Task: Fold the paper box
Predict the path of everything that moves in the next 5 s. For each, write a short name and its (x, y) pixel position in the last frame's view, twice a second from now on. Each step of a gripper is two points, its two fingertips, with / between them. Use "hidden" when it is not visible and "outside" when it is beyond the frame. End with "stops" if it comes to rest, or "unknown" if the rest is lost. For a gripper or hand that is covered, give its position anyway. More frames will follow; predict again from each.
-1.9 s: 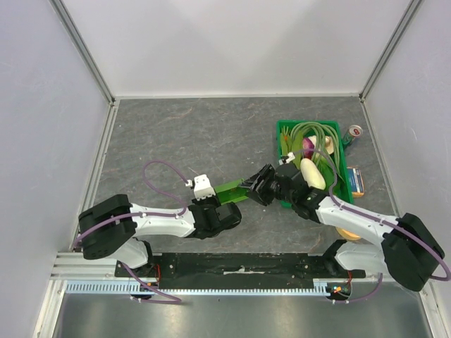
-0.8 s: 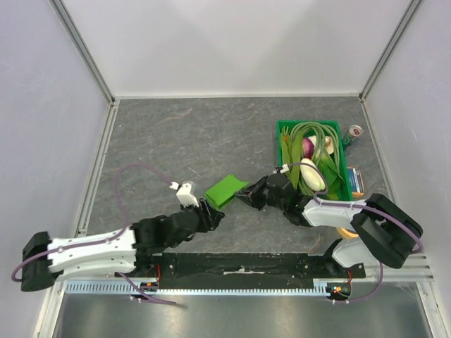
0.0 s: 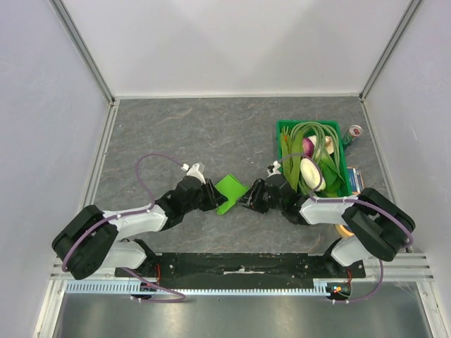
green paper box: (230, 194) (230, 194) (230, 194) (229, 194) (227, 194) (227, 191) (227, 190) (224, 191) (221, 205) (223, 204) (229, 202)
robot's left gripper: (224, 199)/(226, 199) (223, 201)/(226, 200) (223, 201)/(227, 200) (208, 192)/(218, 190) (205, 216)/(215, 209) (211, 209)/(221, 201) (218, 201)/(224, 194) (218, 199)/(220, 195) (214, 215)/(214, 210) (214, 215)/(214, 210) (214, 218)/(214, 201)
robot's right gripper: (238, 201)/(243, 204) (231, 174)/(236, 173) (230, 193)/(232, 192) (236, 178)/(241, 176) (239, 183)/(240, 183) (242, 181)/(242, 181) (242, 182)/(242, 182) (238, 186)/(252, 178) (225, 219)/(232, 198) (225, 212)/(228, 200) (230, 207)/(232, 201)

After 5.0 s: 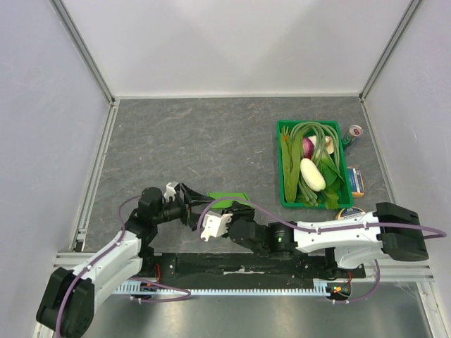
green paper box: (229, 201) hidden (235, 206) stops
robot's left gripper: (213, 216)/(214, 200) (192, 196)/(198, 191) (209, 200)/(214, 200) (212, 189)/(216, 190) (213, 191)/(218, 193) (216, 192)/(219, 193) (216, 193)/(220, 195) (217, 195)/(220, 196) stops

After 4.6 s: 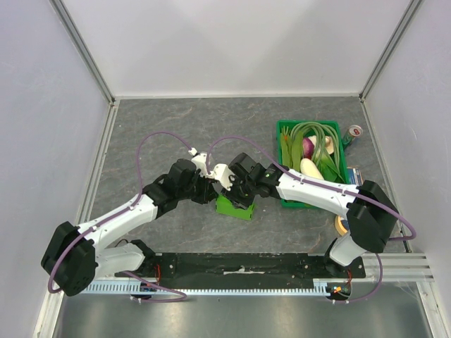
robot's right gripper: (235, 206)/(237, 201) (235, 206)/(237, 201) (235, 206)/(237, 200) (237, 212)/(244, 200) (238, 215)/(248, 200) (237, 213)/(244, 200) (235, 207)/(240, 199) (239, 208)/(252, 193) (258, 206)/(263, 202) (259, 207)/(261, 205) (259, 210)/(259, 210)

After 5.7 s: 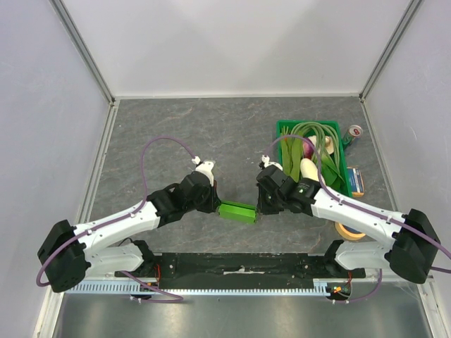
robot's left gripper: (221, 203)/(221, 203) (221, 203)/(221, 203) (219, 207)/(219, 207) (221, 208)/(221, 208) (221, 209)/(221, 209) (221, 209)/(221, 209) (220, 209)/(220, 209) (215, 212)/(218, 213) (195, 210)/(211, 207) (208, 200)/(216, 194) (213, 202)/(218, 197)
robot's right gripper: (256, 211)/(256, 211) (256, 207)/(256, 207) (255, 212)/(255, 212) (245, 217)/(261, 212) (242, 227)/(254, 206) (242, 223)/(248, 206) (244, 215)/(246, 208) (241, 213)/(244, 207) (238, 211)/(240, 206) stops

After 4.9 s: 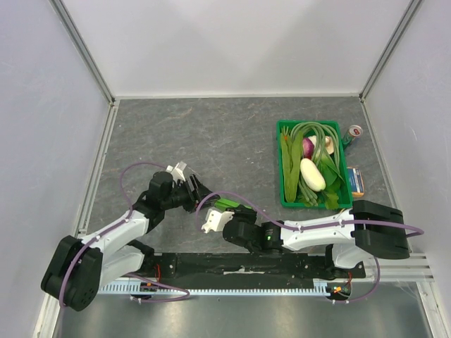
robot's left gripper: (211, 203)/(219, 197) (214, 204)/(217, 201) (212, 206)/(218, 201) (211, 196)/(219, 191) (215, 200)/(218, 198) (215, 200)/(218, 198) (215, 199)/(217, 197) (215, 199)/(217, 198) (214, 199)/(216, 198) (212, 203)/(213, 202) (202, 216)/(205, 215)
robot's right gripper: (238, 210)/(239, 206) (238, 210)/(239, 206) (238, 210)/(239, 206) (237, 209)/(238, 206) (237, 212)/(242, 202) (247, 201)/(263, 196) (248, 204)/(254, 206) (249, 207)/(251, 208) (249, 208)/(249, 208) (248, 206)/(248, 206) (257, 214)/(257, 214)

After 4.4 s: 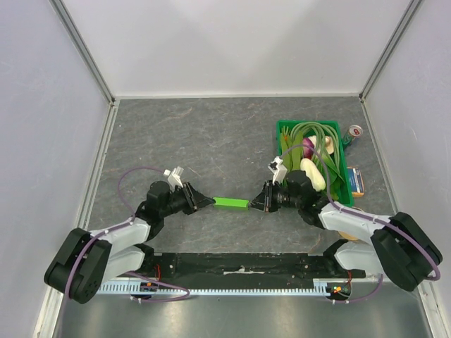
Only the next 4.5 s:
green paper box: (231, 204) (230, 202) (228, 201) (228, 188) (228, 171) (226, 130) (224, 112) stops
robot's left gripper: (212, 202)/(214, 201) (204, 218)/(205, 217) (200, 209)/(210, 204) (209, 204)/(213, 202) (213, 181)/(216, 179) (216, 130)/(217, 128) (212, 111)/(213, 110) (211, 112)/(214, 109) (187, 111)/(195, 104) (173, 110)/(182, 109)
robot's right gripper: (248, 205)/(249, 205) (255, 215)/(255, 215) (246, 206)/(256, 203) (243, 202)/(250, 201) (239, 176)/(242, 176) (238, 122)/(241, 122) (235, 112)/(238, 114) (231, 109)/(239, 112) (243, 115)/(259, 117) (279, 118)/(302, 116)

